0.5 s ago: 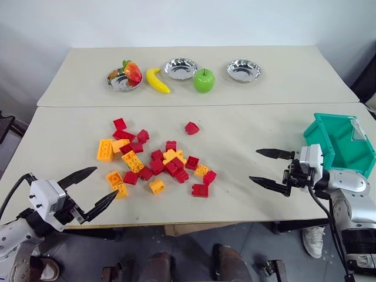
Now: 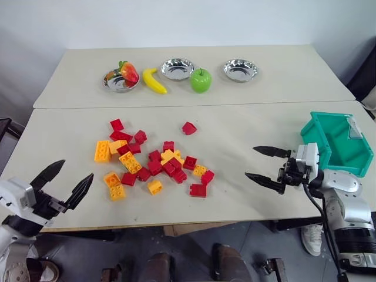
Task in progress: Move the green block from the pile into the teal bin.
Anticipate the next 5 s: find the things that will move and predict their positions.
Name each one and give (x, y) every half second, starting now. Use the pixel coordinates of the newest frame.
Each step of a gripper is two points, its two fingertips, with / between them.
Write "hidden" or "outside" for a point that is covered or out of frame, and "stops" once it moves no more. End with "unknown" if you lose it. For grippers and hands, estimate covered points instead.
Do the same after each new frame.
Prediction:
square yellow block: (117, 147) (117, 145) (116, 144) (116, 141) (115, 143) (112, 144) (117, 142) (116, 142) (116, 141) (116, 140) (113, 139)
rounded yellow brick: (130, 162) (132, 159) (134, 156) (138, 153) (134, 166) (131, 166) (135, 164) (136, 162) (136, 158) stops
small red block: (123, 150) (125, 148) (126, 145) (129, 132) (129, 125) stops
left gripper: (65, 160)/(93, 173) (94, 158)/(112, 167) (123, 156)/(131, 160) (138, 139)/(140, 141) (133, 156)/(136, 158) (66, 175)/(79, 181) (74, 177)/(100, 187) (114, 162)/(137, 168) (119, 155)/(143, 160) (121, 148)/(139, 147) (122, 149)/(137, 147)
right gripper: (253, 148)/(244, 173) (251, 144)/(241, 170) (249, 140)/(238, 167) (245, 137)/(234, 164) (242, 136)/(230, 164) (232, 134)/(223, 161) (226, 136)/(219, 164) (225, 138)/(217, 165) (222, 147)/(218, 177) (213, 154)/(212, 186) (210, 158)/(208, 190)

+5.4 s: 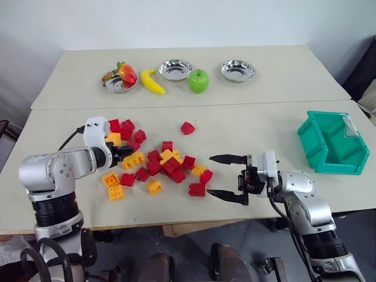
green block: (122, 152) (125, 135) (216, 155) (234, 158) (239, 159) (235, 158) (230, 158) (248, 150) (335, 133) (344, 134) (335, 140)
long yellow brick: hidden (101, 143) (107, 143) (103, 145) (105, 144) (100, 147) (93, 150) (98, 148) stops
square yellow block: (113, 140) (116, 138) (123, 136) (120, 137) (121, 137) (116, 139) (110, 141) (115, 139) (114, 140) hidden (113, 140)
rounded yellow brick: (133, 160) (139, 163) (145, 162) hidden (143, 162) (139, 164) (133, 165) (137, 165) hidden hidden (136, 164)
small red block: (128, 125) (132, 124) (137, 122) (134, 123) (135, 123) (131, 124) (125, 126) (129, 124) stops
left gripper: (120, 150)/(133, 149) (123, 127)/(134, 141) (223, 146)/(223, 164) (236, 129)/(236, 155) (162, 138)/(168, 168) (139, 155)/(147, 187) (139, 168)/(146, 201) (145, 161)/(155, 193) (173, 143)/(182, 173) (170, 137)/(180, 165) (149, 136)/(162, 160)
right gripper: (209, 158)/(206, 190) (218, 153)/(213, 184) (276, 154)/(262, 177) (275, 157)/(259, 181) (287, 152)/(272, 175) (247, 146)/(248, 172) (227, 150)/(234, 168) (248, 146)/(249, 159) (334, 132)/(327, 142) (356, 117)/(337, 131) (326, 106)/(303, 130)

